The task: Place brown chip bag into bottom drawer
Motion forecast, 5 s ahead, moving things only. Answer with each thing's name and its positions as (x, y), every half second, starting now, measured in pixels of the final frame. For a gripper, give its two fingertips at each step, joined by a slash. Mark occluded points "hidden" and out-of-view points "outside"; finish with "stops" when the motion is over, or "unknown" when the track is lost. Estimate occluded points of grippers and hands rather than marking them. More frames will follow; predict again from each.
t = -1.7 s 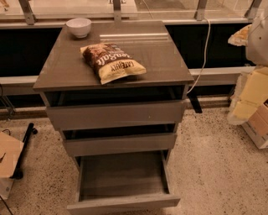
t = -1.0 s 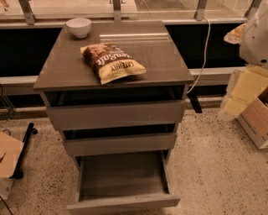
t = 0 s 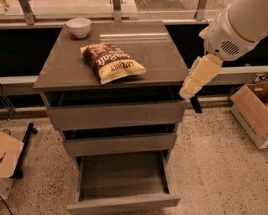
brown chip bag: (112, 63) (112, 63) (112, 63) (112, 63) (112, 63) (112, 63) (111, 61) (111, 59) (114, 60) (117, 71) (125, 110)
robot gripper: (184, 96)/(200, 34) (161, 93)/(176, 37) (137, 90)/(153, 40) (121, 87)/(137, 43) (118, 85)/(133, 46) (115, 83)/(129, 49) (118, 78)/(126, 56) (123, 72)/(125, 62) (124, 67)/(126, 63) (126, 75)/(127, 71) (133, 108)/(134, 103)

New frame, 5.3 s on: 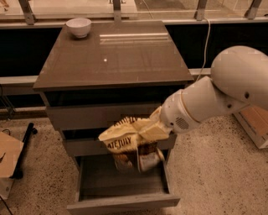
brown chip bag: (132, 143) (130, 148) (132, 154) (132, 163) (132, 171) (131, 169) (131, 165) (135, 166) (140, 170) (142, 173) (141, 173)
robot gripper: (140, 134)/(141, 128) (134, 140)/(136, 135) (135, 147)/(136, 142) (136, 158)/(137, 153) (137, 166)/(137, 161) (135, 164)/(136, 160) (134, 160)/(134, 156) (138, 162)/(139, 158) (143, 166)/(144, 163) (146, 169)/(146, 166) (145, 169)/(146, 166)

